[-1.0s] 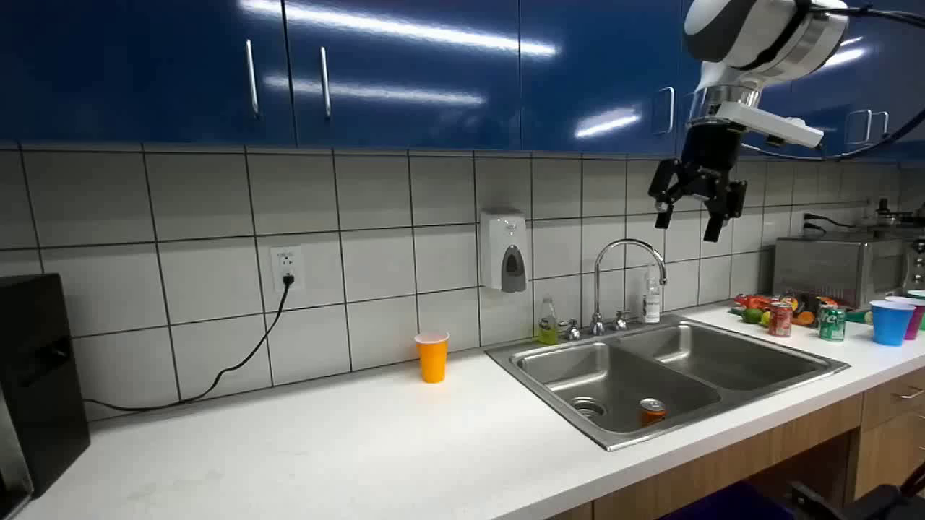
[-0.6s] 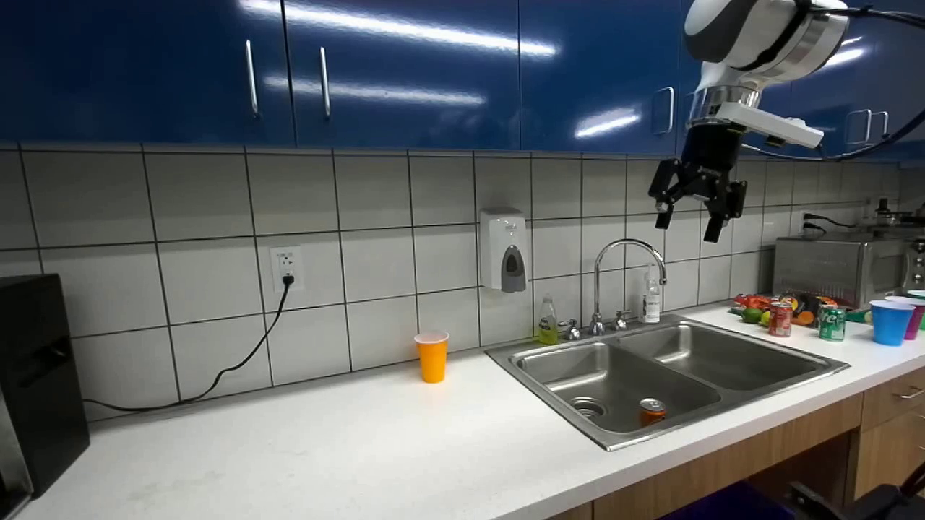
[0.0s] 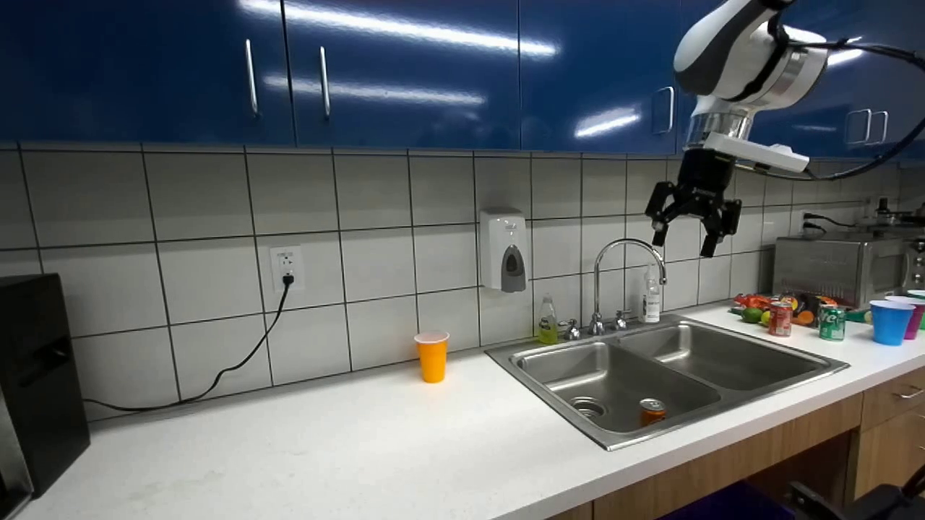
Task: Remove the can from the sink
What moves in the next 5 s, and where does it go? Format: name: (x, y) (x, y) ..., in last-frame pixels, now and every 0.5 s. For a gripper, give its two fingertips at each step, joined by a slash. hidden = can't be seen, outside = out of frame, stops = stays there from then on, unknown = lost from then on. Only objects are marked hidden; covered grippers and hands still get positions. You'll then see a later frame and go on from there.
orange soda can: (652, 420) (652, 420) (652, 420) (652, 420) (652, 420) (652, 420) (652, 420) (652, 420) (650, 420) (648, 417) (634, 392)
gripper: (704, 256)/(661, 247) (694, 302)/(652, 297) (683, 329)/(644, 327) (664, 350)/(628, 350) (667, 369)/(631, 369) (675, 388)/(639, 389) (673, 400)/(639, 402) (672, 411)/(638, 414) (667, 417)/(641, 420) (660, 417)/(637, 420) (645, 388)/(623, 390)

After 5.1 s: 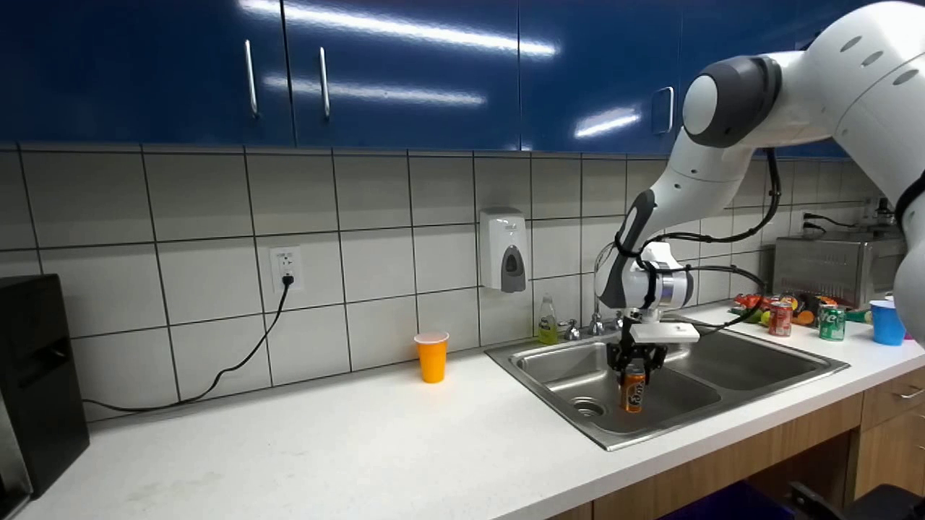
orange soda can: (632, 389) (629, 368) (610, 353) (581, 365) (570, 387) (569, 406) (564, 420) stops
gripper: (644, 383)/(622, 385) (642, 361)/(620, 362) (625, 344)/(603, 345) (591, 355)/(570, 358) (580, 373)/(560, 378) (582, 395)/(563, 402) (574, 406)/(555, 413) (578, 402)/(550, 413) (573, 385)/(545, 395) (571, 363)/(543, 372) (573, 354)/(545, 363)

